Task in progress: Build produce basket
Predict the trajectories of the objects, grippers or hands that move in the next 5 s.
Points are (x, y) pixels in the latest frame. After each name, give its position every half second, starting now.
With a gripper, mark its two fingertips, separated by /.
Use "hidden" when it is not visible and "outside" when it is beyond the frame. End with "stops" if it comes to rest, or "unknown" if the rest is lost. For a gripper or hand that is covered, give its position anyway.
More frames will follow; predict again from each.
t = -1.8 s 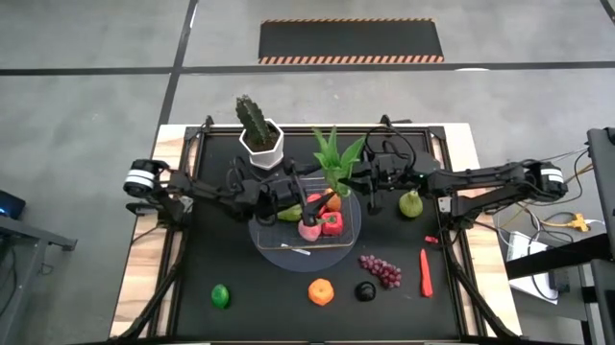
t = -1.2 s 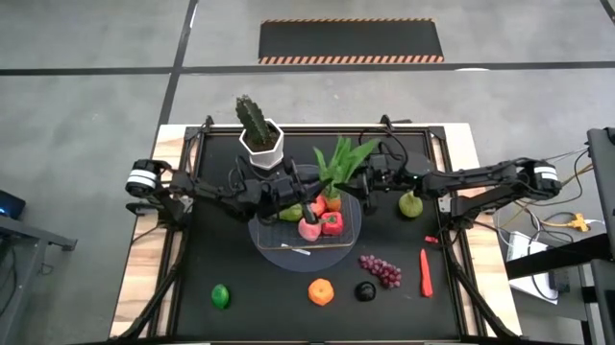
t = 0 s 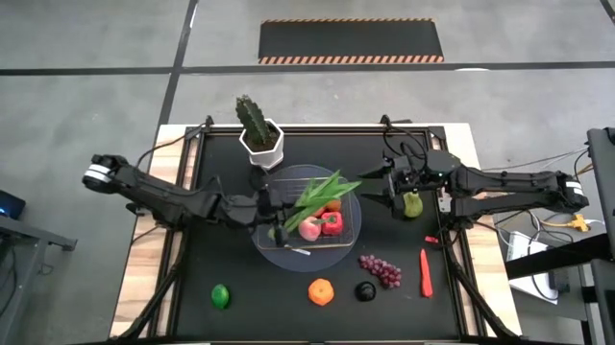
long leafy green vegetable: (313, 201) (309, 208) (311, 205) (311, 206) (308, 208) (307, 211) (307, 212) (310, 213) stops
left gripper: (300, 203)/(303, 209) (295, 213)/(298, 219) (295, 211)/(299, 217) (295, 210)/(299, 217) (294, 210)/(298, 219) (287, 207)/(292, 221) (271, 200)/(277, 224) (263, 201)/(271, 230) stops
right gripper: (357, 175)/(359, 195) (352, 180)/(354, 198) (351, 181)/(353, 199) (351, 182)/(353, 200) (352, 184)/(353, 201) (353, 185)/(354, 201) (353, 185)/(354, 201) (353, 184)/(354, 201) (364, 185)/(365, 204) (380, 188)/(382, 210) (396, 191)/(399, 215)

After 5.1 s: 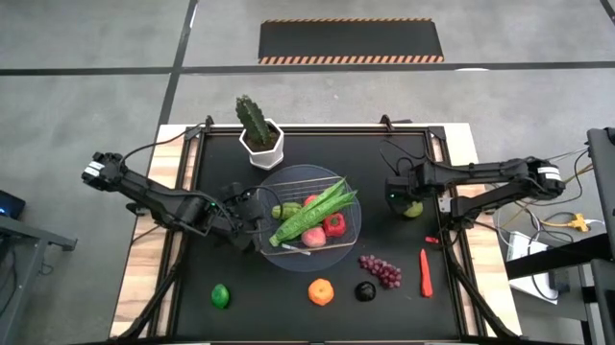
green pear: (410, 204) (411, 203) (396, 190) (358, 165) (324, 179) (296, 191) (281, 199) (276, 203) stops
left gripper: (261, 199)/(271, 229) (262, 199)/(271, 229) (264, 196)/(274, 227) (269, 193)/(279, 221) (278, 185)/(287, 206) (266, 191)/(270, 195) (262, 189)/(265, 194) (261, 189)/(264, 194) (261, 189)/(264, 194) (259, 197)/(261, 204) (249, 235)/(242, 250)
right gripper: (400, 192)/(403, 217) (404, 194)/(407, 213) (392, 180)/(394, 200) (362, 154)/(357, 176) (325, 169)/(321, 190) (297, 180)/(294, 201) (281, 188)/(278, 209) (277, 192)/(274, 215) (281, 185)/(279, 216) (306, 177)/(304, 206) (325, 184)/(323, 210)

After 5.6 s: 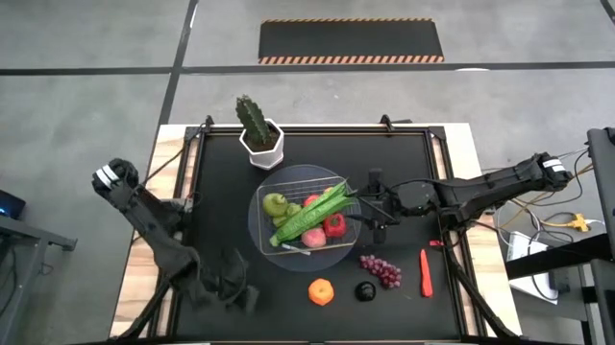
green lime: hidden hidden hidden hidden hidden hidden hidden (304, 238) (316, 223) (318, 222) (320, 216)
left gripper: (237, 281)/(219, 305) (233, 285)/(214, 305) (230, 287)/(212, 305) (229, 288)/(213, 304) (228, 289)/(214, 303) (253, 270)/(246, 284) (278, 251)/(278, 266) (301, 230)/(305, 245) (313, 215)/(317, 232) (306, 212)/(311, 233) (288, 205)/(295, 230)
right gripper: (348, 194)/(345, 216) (345, 195)/(342, 216) (344, 196)/(341, 216) (344, 196)/(341, 216) (344, 196)/(341, 216) (341, 199)/(342, 221) (338, 203)/(342, 227) (331, 207)/(336, 233) (320, 213)/(325, 234) (319, 214)/(323, 229) (317, 209)/(320, 224)

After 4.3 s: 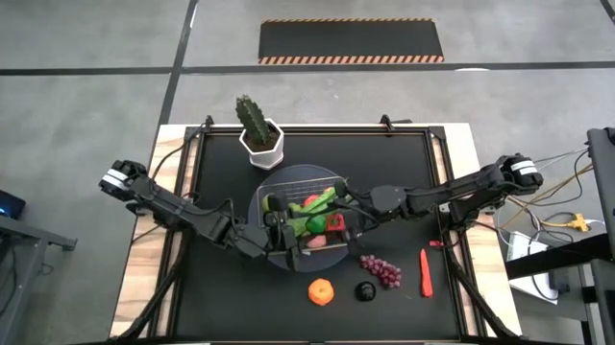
green lime: (316, 223) (322, 219) (310, 210) (296, 198) stops
left gripper: (312, 214)/(317, 233) (295, 209)/(302, 233) (274, 194)/(284, 222) (266, 188)/(277, 217) (266, 188)/(277, 217) (264, 187)/(276, 217) (269, 200)/(274, 230) (273, 218)/(271, 249) (271, 228)/(266, 260) stops
right gripper: (318, 216)/(322, 231) (320, 212)/(324, 227) (308, 202)/(310, 218) (295, 192)/(295, 206) (295, 188)/(295, 211) (316, 196)/(316, 221) (325, 242)/(331, 265) (324, 274)/(334, 298) (321, 277)/(330, 303) (318, 278)/(328, 304) (314, 279)/(325, 305)

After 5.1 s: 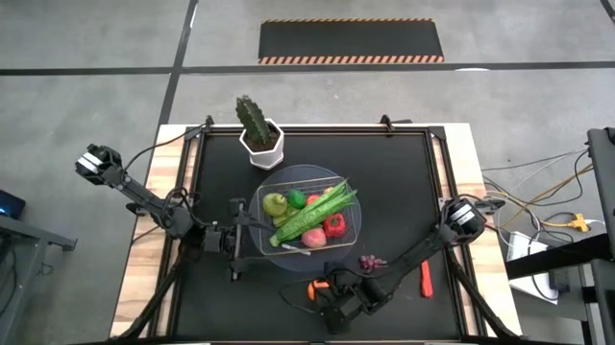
orange tangerine: (321, 291) (321, 290) (320, 290) (318, 294) (299, 258) (281, 222) (281, 224) (277, 230) stops
right gripper: (313, 279)/(325, 305) (314, 280)/(326, 302) (314, 280)/(325, 302) (316, 283)/(324, 306) (299, 247)/(304, 270) (283, 212)/(284, 234) (283, 213)/(284, 236) (282, 208)/(284, 240) (305, 228)/(308, 257) (340, 261)/(346, 288) (357, 276)/(365, 303)

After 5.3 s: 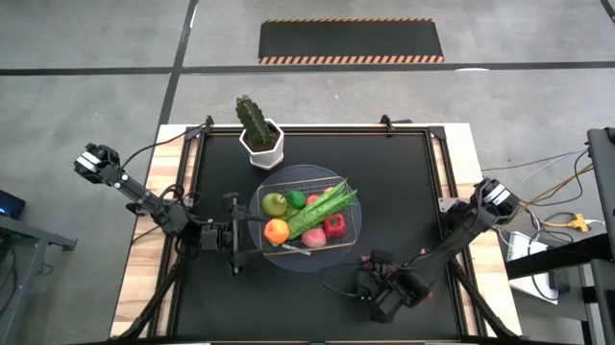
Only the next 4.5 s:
dark round fruit: (365, 291) (365, 291) (359, 291) (352, 283) (344, 271) (336, 259) (334, 259) (333, 254) (326, 231) (309, 208)
left gripper: (266, 220)/(264, 250) (267, 220)/(265, 250) (271, 223)/(268, 254) (287, 229)/(283, 259) (311, 236)/(306, 266) (334, 243)/(330, 272) (335, 249)/(330, 268) (334, 245)/(331, 263) (326, 222)/(328, 239) (308, 200)/(312, 217)
right gripper: (357, 278)/(366, 304) (360, 283)/(369, 300) (354, 282)/(363, 299) (348, 274)/(355, 292) (342, 262)/(346, 280) (335, 250)/(337, 267) (334, 249)/(336, 268) (338, 240)/(340, 267) (355, 218)/(353, 243) (367, 205)/(363, 230)

